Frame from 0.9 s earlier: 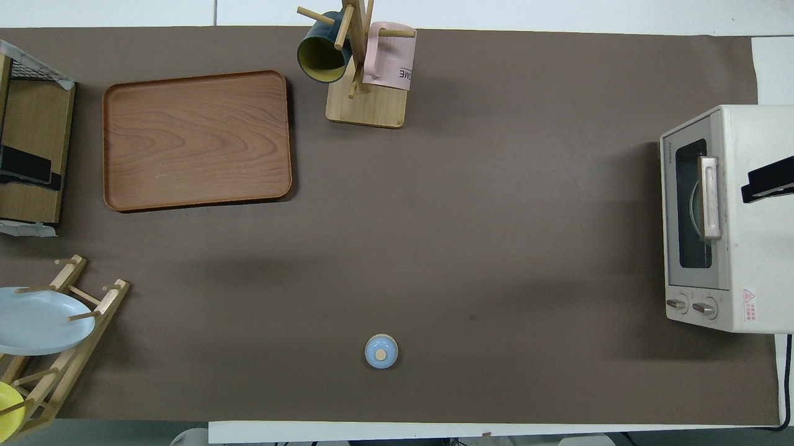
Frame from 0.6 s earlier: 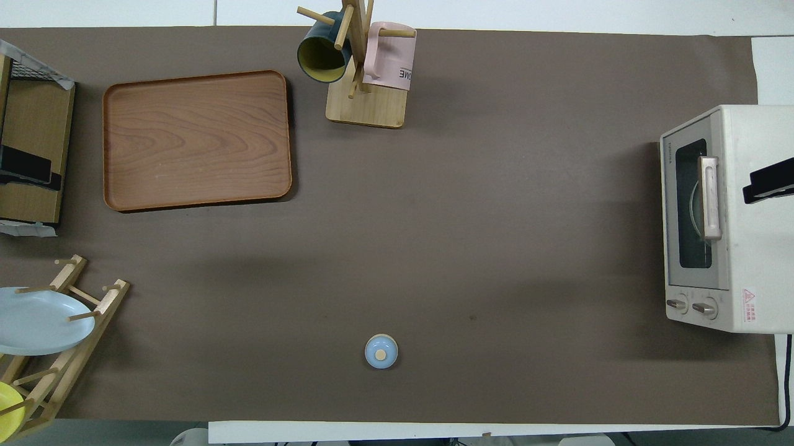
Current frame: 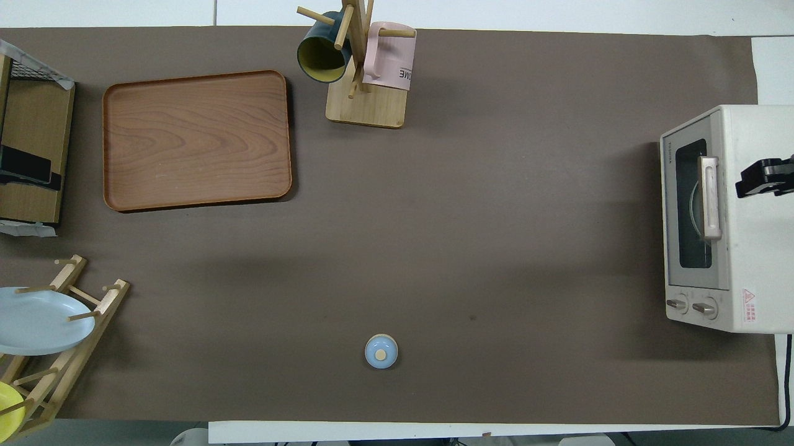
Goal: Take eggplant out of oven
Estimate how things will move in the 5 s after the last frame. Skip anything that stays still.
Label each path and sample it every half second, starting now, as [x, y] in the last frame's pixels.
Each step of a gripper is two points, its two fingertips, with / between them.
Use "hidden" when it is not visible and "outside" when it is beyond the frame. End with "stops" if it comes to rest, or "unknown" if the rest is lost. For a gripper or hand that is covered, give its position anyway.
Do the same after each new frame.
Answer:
toaster oven door: [695, 201] [695, 201] [692, 201] [653, 203] [627, 208] stops
pale green plate: [732, 211] [732, 211] [732, 211] hidden [698, 213] [692, 213] [684, 213] hidden hidden [438, 200] [426, 204]
dark purple eggplant: hidden hidden hidden hidden hidden hidden hidden hidden hidden [454, 211] [431, 208]
left gripper: [61, 175]/[60, 190] [61, 175]/[60, 190] [61, 175]/[60, 190] [61, 175]/[60, 190] [61, 175]/[60, 190] [61, 175]/[60, 190] [61, 175]/[60, 190] [61, 175]/[60, 190] [61, 176]/[60, 191] [75, 186]/[74, 201] [169, 187]/[167, 202]
right gripper: [736, 185]/[738, 197] [706, 188]/[711, 207] [697, 193]/[703, 208] [630, 187]/[636, 199] [583, 183]/[588, 196] [576, 156]/[581, 171] [639, 181]/[645, 193] [645, 185]/[650, 196] [577, 177]/[582, 189] [400, 170]/[408, 179] [404, 166]/[413, 176]

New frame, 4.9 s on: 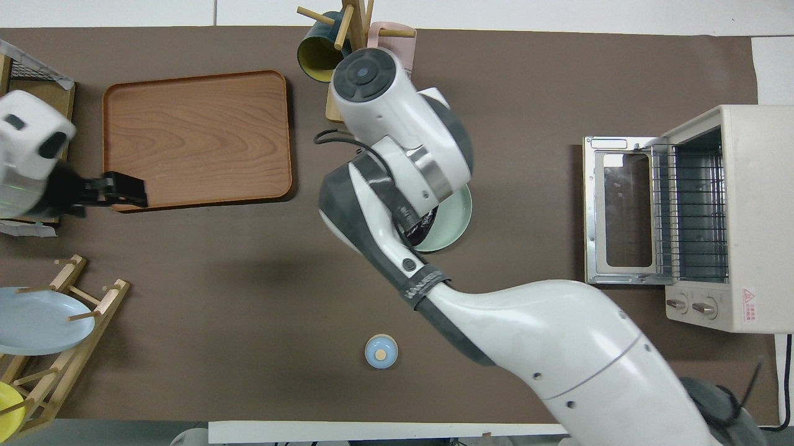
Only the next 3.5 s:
toaster oven door: [624, 211] [624, 211] [626, 210] [646, 205] [695, 201] stops
dark purple eggplant: [431, 208] [431, 208] [430, 208] [429, 204] [415, 199] [337, 174] [206, 137] [185, 138]
left gripper: [145, 187]/[146, 204] [310, 188]/[295, 190] [452, 191]/[421, 181] [452, 208]/[419, 201] [434, 203]/[409, 210] [358, 177]/[334, 183] [220, 138]/[200, 143] [186, 124]/[182, 136]
right gripper: [390, 164]/[399, 173] [490, 178]/[498, 189] [579, 189]/[585, 202] [621, 189]/[627, 202] [736, 190]/[740, 206] [756, 182]/[759, 197] [734, 181]/[737, 194] [731, 185]/[734, 198]

